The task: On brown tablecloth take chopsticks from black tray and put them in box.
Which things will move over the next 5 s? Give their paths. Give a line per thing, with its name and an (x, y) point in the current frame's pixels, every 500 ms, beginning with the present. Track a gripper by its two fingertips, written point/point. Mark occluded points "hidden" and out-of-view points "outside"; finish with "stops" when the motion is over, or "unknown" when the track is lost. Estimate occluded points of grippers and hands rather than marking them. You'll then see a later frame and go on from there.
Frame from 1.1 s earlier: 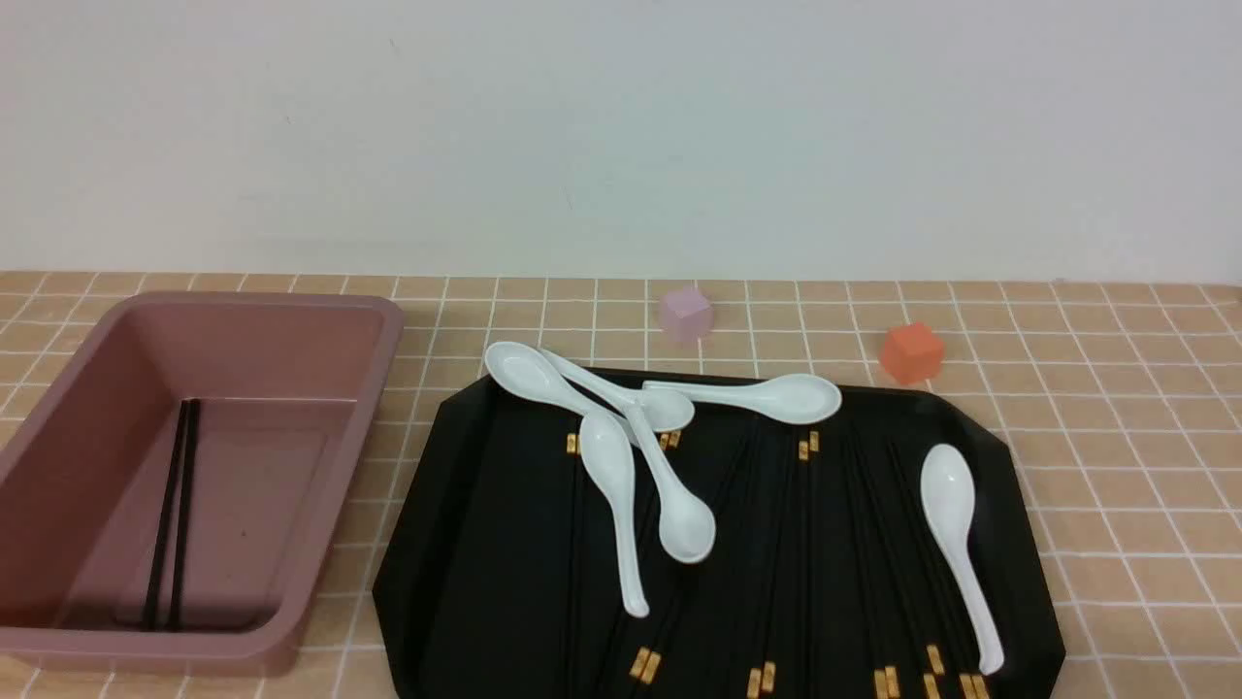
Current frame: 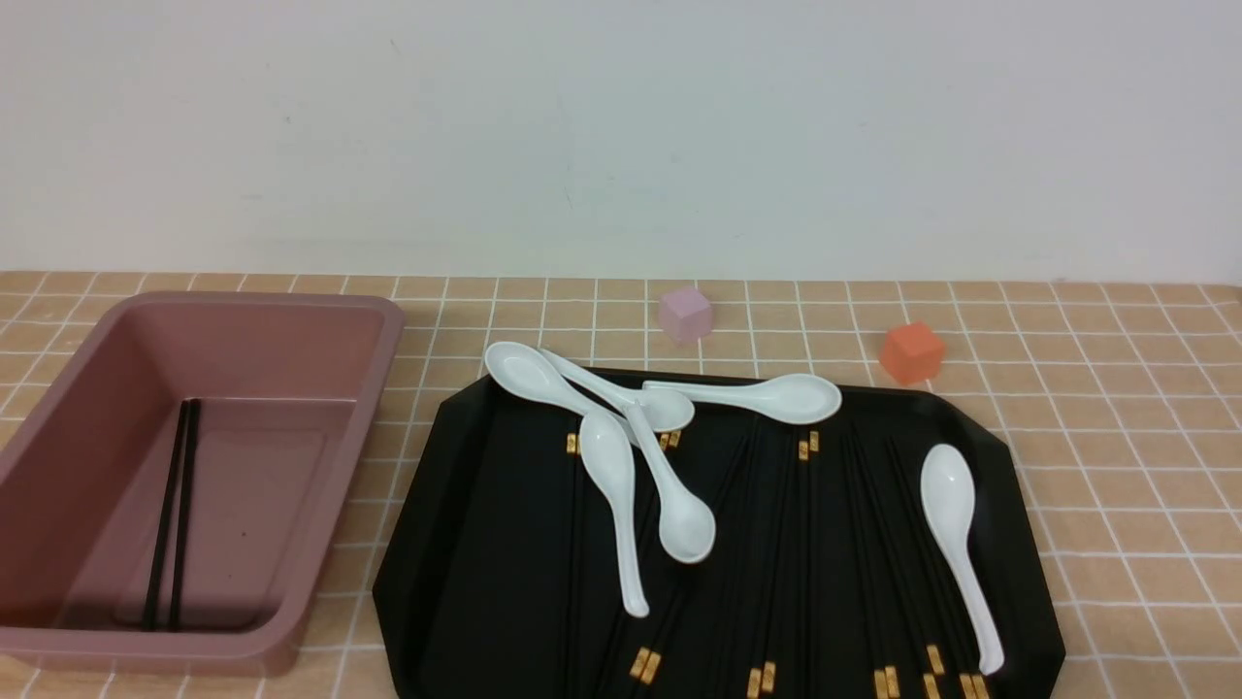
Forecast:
black chopstick with gold band: (569, 561) (569, 561) (569, 561) (569, 561) (569, 561) (569, 561) (569, 561) (569, 561) (541, 561) (538, 561) (516, 487)
black chopstick with gold band: (576, 561) (576, 561) (576, 561) (576, 561) (576, 561) (576, 561) (576, 561) (576, 561) (549, 561) (545, 561) (522, 487)
robot's left gripper: outside outside outside (44, 648)/(25, 631) (281, 599)/(281, 599) (476, 622)/(477, 622) (536, 585)/(598, 568) (540, 590)/(599, 576) (533, 579)/(561, 575) (534, 575)/(550, 573) (514, 493)/(530, 490)

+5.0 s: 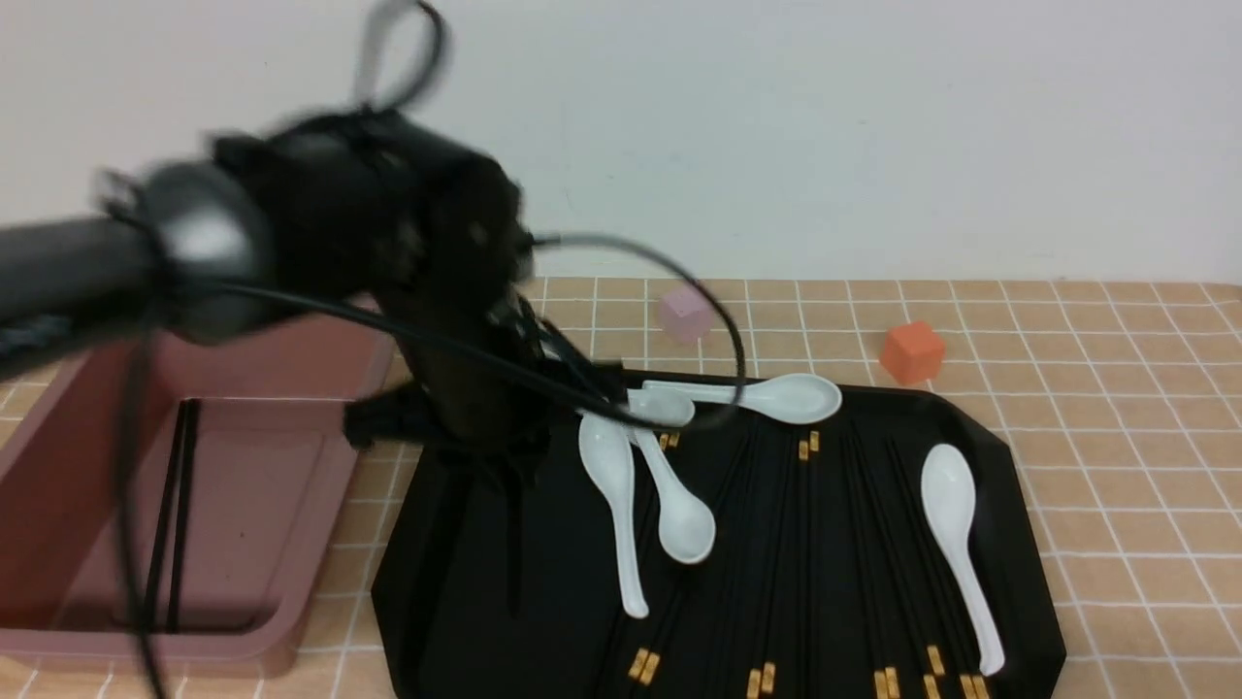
black chopstick with gold band: (514, 482) (287, 382) (179, 431) (150, 466) (175, 492) (194, 513) stops
black chopstick with gold band: (520, 482) (295, 382) (188, 431) (170, 466) (210, 492) (243, 513) stops
robot's left gripper: (511, 480)/(528, 477) (140, 345)/(161, 338) (131, 428)/(149, 425) (105, 483)/(161, 477) (15, 415)/(15, 415) (11, 510)/(11, 510) (31, 621)/(31, 621) outside outside stops

